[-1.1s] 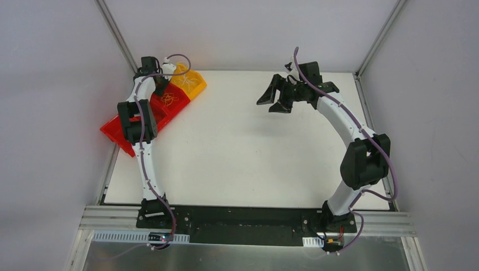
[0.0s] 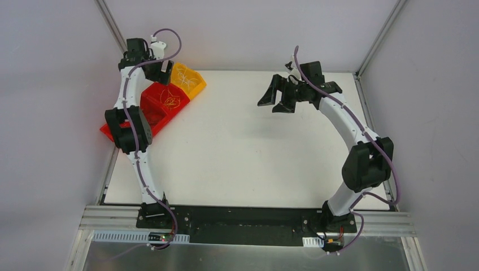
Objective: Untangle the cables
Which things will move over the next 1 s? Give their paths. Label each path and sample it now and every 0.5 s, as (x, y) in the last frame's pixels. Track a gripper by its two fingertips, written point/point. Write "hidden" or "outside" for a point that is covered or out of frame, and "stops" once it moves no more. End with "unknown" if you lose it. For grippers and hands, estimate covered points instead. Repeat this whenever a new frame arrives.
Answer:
robot's left gripper: (151, 74)/(170, 81) (183, 89)/(202, 95) (177, 114)/(197, 114)
robot's right gripper: (259, 104)/(272, 110) (300, 111)/(316, 117) (301, 133)/(318, 139)

